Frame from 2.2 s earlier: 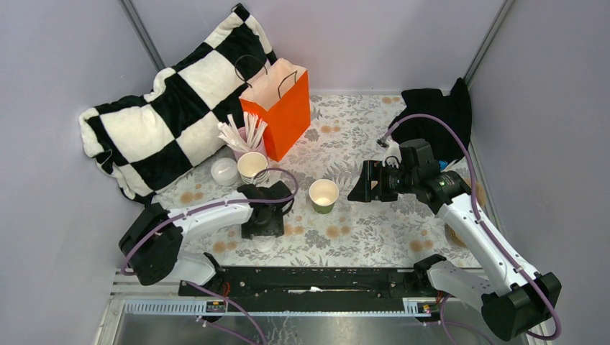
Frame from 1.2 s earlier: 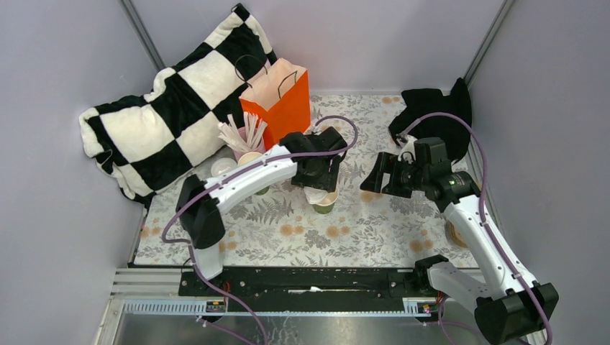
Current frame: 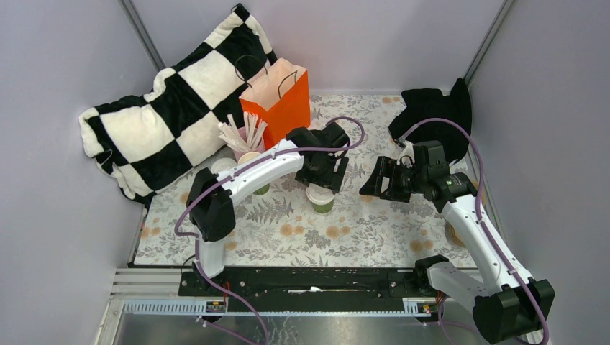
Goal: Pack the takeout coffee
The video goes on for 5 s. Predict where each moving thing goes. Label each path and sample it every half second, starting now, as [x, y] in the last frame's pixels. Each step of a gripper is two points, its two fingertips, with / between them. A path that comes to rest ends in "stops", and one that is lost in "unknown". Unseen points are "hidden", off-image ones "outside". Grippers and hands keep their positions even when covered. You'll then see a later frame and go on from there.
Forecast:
robot's right gripper: [360, 191]/[379, 195] [360, 192]/[379, 196] [348, 189]/[363, 195] [333, 189]/[344, 196] [332, 189]/[340, 196] [329, 187]/[338, 194] [329, 187]/[339, 194] [328, 185]/[338, 192] [329, 183]/[342, 191] [327, 185]/[339, 192] [324, 183]/[335, 191]

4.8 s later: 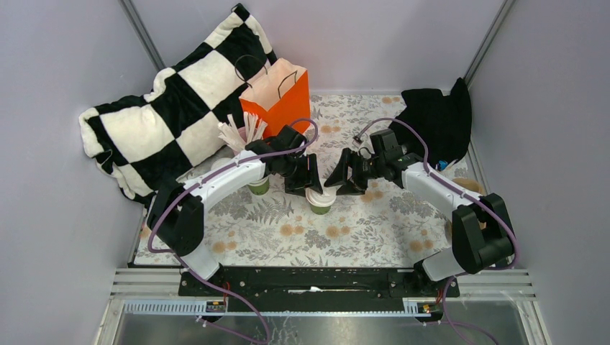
robot's left gripper: [307, 195]/[322, 191] [307, 194]/[323, 190] [307, 195]/[321, 192] [308, 195]/[321, 192] [308, 196]/[324, 192] [298, 186]/[309, 182] [300, 190]/[308, 187] [301, 192]/[310, 188] [305, 190]/[312, 188] [298, 185]/[313, 182] [303, 185]/[316, 181]

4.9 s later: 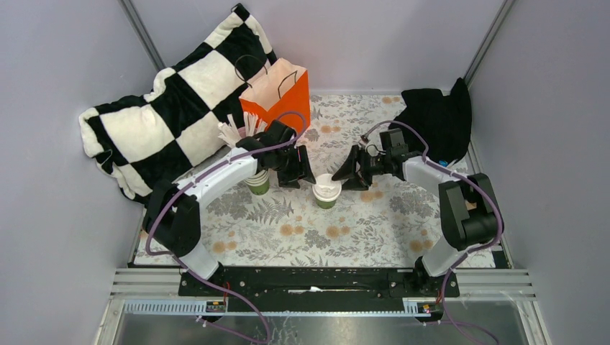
robot's left gripper: [301, 186]/[315, 182] [305, 188]/[315, 184] [303, 188]/[315, 183] [302, 184]/[320, 178] [303, 177]/[314, 172] [306, 179]/[315, 175] [299, 184]/[314, 177] [297, 197]/[311, 192] [303, 203]/[315, 198] stops
robot's right gripper: [332, 179]/[340, 187] [333, 182]/[338, 189] [334, 175]/[345, 185] [339, 187]/[348, 195] [342, 191]/[346, 195] [339, 192]/[343, 196] [339, 190]/[344, 196] [337, 181]/[342, 187] stops

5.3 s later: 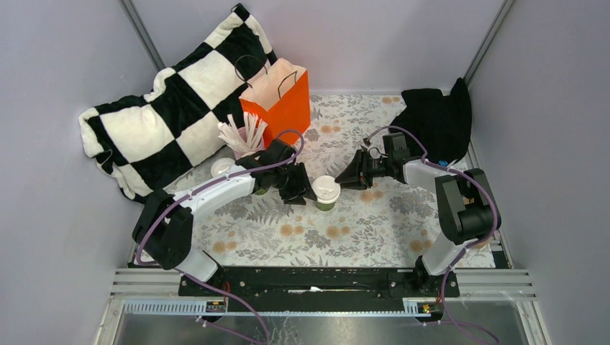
green paper cup: [326, 193] [326, 193] [326, 194] [327, 194] [326, 195] [338, 186] [365, 174] [387, 166] [401, 162] stops
white plastic lid: [326, 189] [326, 189] [327, 190] [328, 191] [327, 191] [339, 182] [366, 169] [388, 161] [402, 157] stops
robot's left gripper: [306, 202]/[316, 198] [307, 203]/[316, 199] [304, 200]/[315, 197] [292, 200]/[308, 197] [284, 194]/[304, 189] [283, 195]/[303, 190] [284, 194]/[304, 189] [285, 194]/[305, 189] [288, 186]/[308, 181] [283, 173]/[306, 167] [241, 162]/[263, 151]
robot's right gripper: [336, 182]/[339, 187] [337, 186]/[340, 190] [338, 178]/[347, 185] [324, 181]/[345, 178] [316, 198]/[337, 182] [327, 186]/[347, 173] [383, 156]/[409, 156] [392, 152]/[418, 154] [393, 152]/[420, 154] [394, 153]/[423, 156] [346, 159]/[370, 158]

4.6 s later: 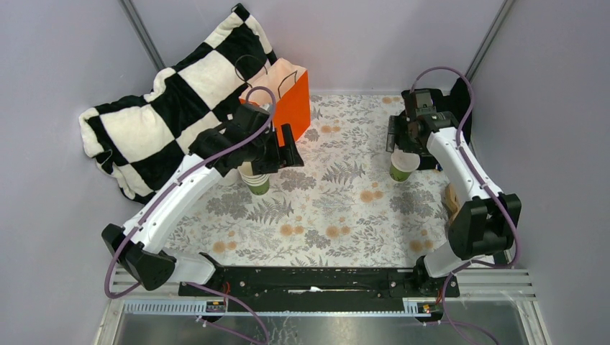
green paper cup: [254, 170] [254, 170] [254, 170] [254, 170] [254, 170] [254, 169] [255, 168] [254, 169] [255, 169] [256, 167] [256, 155]
robot's left gripper: [278, 169]/[302, 163] [235, 166]/[257, 153] [221, 182]/[245, 167] [221, 186]/[245, 172] stops
robot's right gripper: [393, 151]/[421, 153] [325, 156]/[348, 155] [261, 161]/[278, 159] [261, 165]/[271, 163] [263, 158]/[268, 156] [266, 160]/[267, 159] [266, 158]/[266, 158] [261, 160]/[265, 159] [261, 160]/[265, 158] [264, 159]/[264, 159] [267, 153]/[267, 153]

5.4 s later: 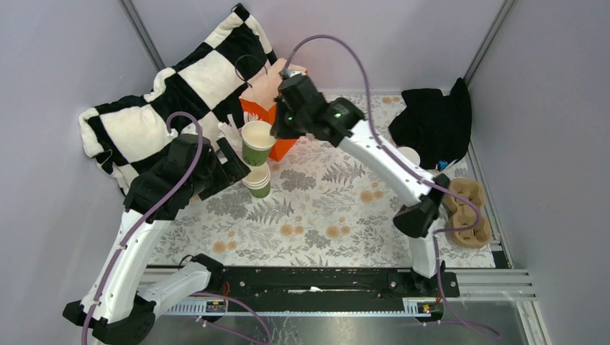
green paper cup: [257, 143] [330, 204] [331, 217] [332, 223] stops
robot's left gripper: [223, 184]/[248, 169] [232, 191]/[254, 175] [210, 195]/[220, 174] [212, 186]/[217, 173] [211, 183]/[213, 178] [210, 181]/[213, 176] stops
robot's right gripper: [273, 132]/[273, 132] [341, 191]/[341, 191] [339, 205]/[339, 205] [339, 211]/[341, 208] [337, 213]/[346, 203] stops

